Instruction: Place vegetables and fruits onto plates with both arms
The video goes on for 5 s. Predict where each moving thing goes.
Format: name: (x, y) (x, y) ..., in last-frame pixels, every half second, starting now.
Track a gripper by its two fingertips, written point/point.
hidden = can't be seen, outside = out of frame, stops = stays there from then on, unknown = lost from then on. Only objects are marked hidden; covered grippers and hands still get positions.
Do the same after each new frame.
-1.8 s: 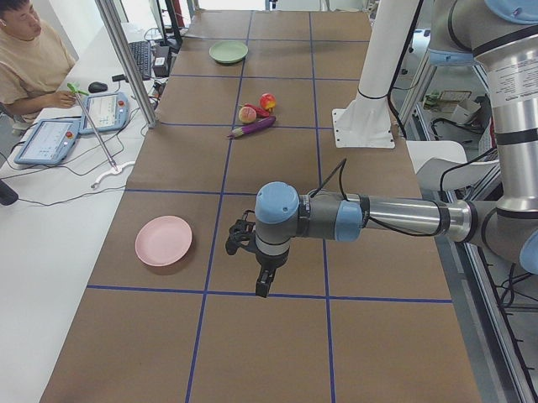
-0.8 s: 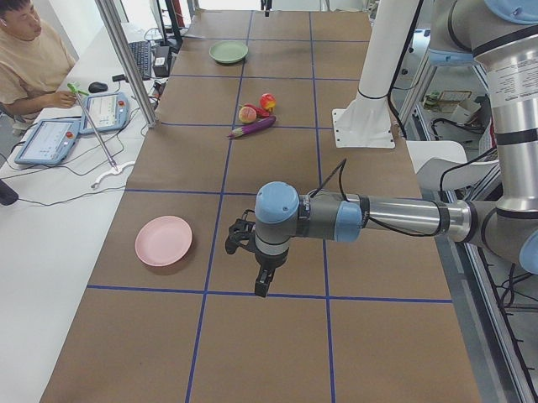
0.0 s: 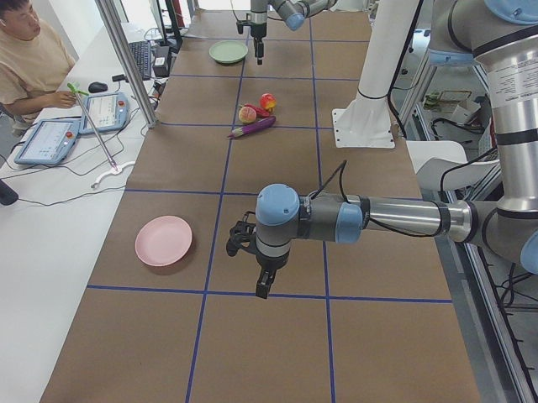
red-yellow apple: (267, 102) (267, 102) (267, 102) (267, 102) (263, 96) (251, 78) (239, 60) (231, 47) (234, 48) (238, 48) (239, 49)
robot's right gripper: (260, 67)/(257, 60) (261, 95)/(259, 85) (265, 105)/(262, 94) (267, 108)/(264, 96) (269, 109)/(266, 97) (258, 97)/(255, 87) (240, 68)/(235, 60) (232, 50)/(226, 44) (233, 49)/(227, 43) (227, 55)/(226, 49) (231, 91)/(233, 83)

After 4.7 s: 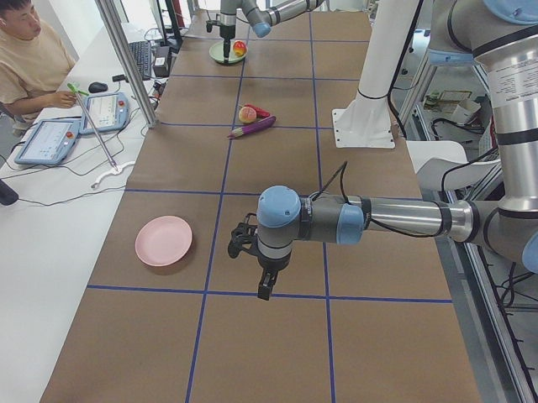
yellow-pink peach: (247, 115) (247, 115) (247, 115) (247, 115) (247, 115) (239, 105) (226, 89) (222, 62) (222, 53) (225, 54) (228, 55)
robot's right gripper: (227, 68)/(227, 62) (235, 100)/(236, 90) (241, 115)/(242, 103) (246, 119)/(246, 105) (249, 122)/(249, 109) (246, 119)/(246, 108) (230, 96)/(227, 86) (224, 67)/(218, 59) (226, 47)/(220, 41) stops

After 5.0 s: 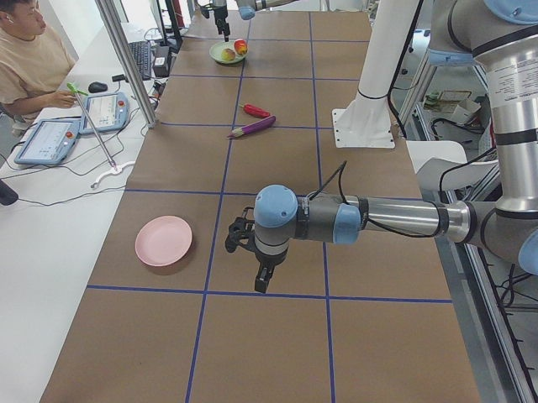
purple eggplant: (253, 127) (253, 127) (253, 127) (253, 127) hidden (253, 127) (253, 127) (253, 127) (240, 129) (218, 134) (198, 149)
robot's left gripper: (261, 285)/(272, 257) (233, 258)/(247, 231) (229, 237)/(243, 212) (229, 192)/(237, 170) (238, 158)/(239, 140) (247, 137)/(244, 122) (253, 128)/(249, 116) (255, 132)/(251, 120) (251, 131)/(250, 125) (228, 126)/(229, 121) (187, 155)/(191, 149)
robot's right gripper: (227, 43)/(221, 37) (232, 30)/(229, 23) (249, 14)/(248, 7) (258, 10)/(256, 3) stops

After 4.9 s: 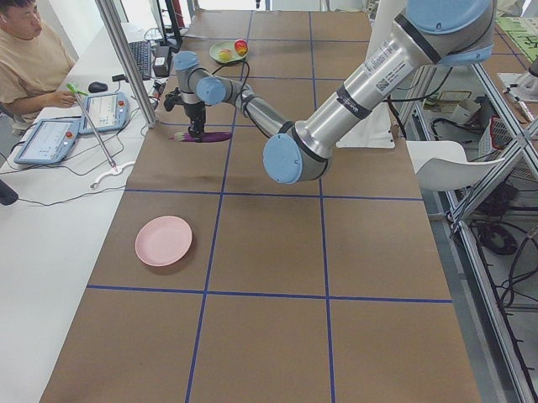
purple eggplant: (203, 137) (185, 179) (168, 220) (157, 248) (158, 247) stops
red chili pepper: hidden hidden hidden (256, 111) (256, 111) (256, 111) (256, 111) (256, 111) (253, 111) (247, 110) (241, 110)
robot's left gripper: (199, 144)/(202, 138) (164, 191)/(169, 185) (155, 235)/(162, 228) (152, 230)/(166, 214) (180, 174)/(188, 158) (229, 131)/(234, 117) (248, 118)/(254, 106) (249, 114)/(254, 104) (250, 115)/(255, 106) (252, 114)/(256, 106) (245, 110)/(247, 106)

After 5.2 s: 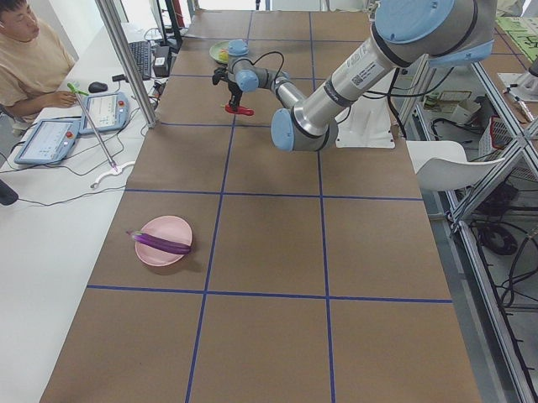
red chili pepper: (239, 110) (209, 149) (179, 187) (171, 214) (175, 235) stops
robot's left gripper: (233, 113)/(235, 109) (196, 142)/(199, 138) (166, 187)/(170, 182) (161, 221)/(165, 216) (162, 235)/(169, 227) (153, 224)/(167, 206) (160, 221)/(174, 200) (198, 254)/(212, 230) (227, 270)/(238, 243) (231, 274)/(241, 246) (242, 292)/(249, 261)

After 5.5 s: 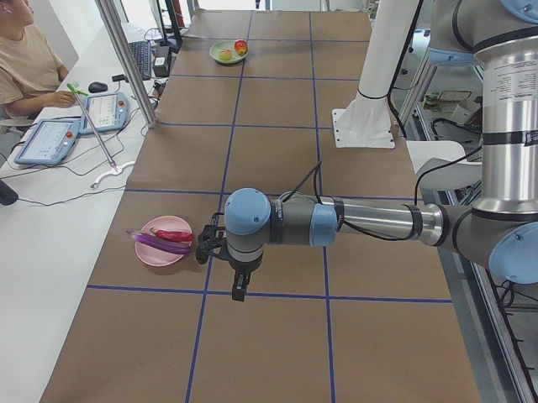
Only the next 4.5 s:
robot's left gripper: (241, 294)/(248, 262) (243, 297)/(250, 265) (254, 303)/(260, 270) (259, 303)/(264, 271) stops

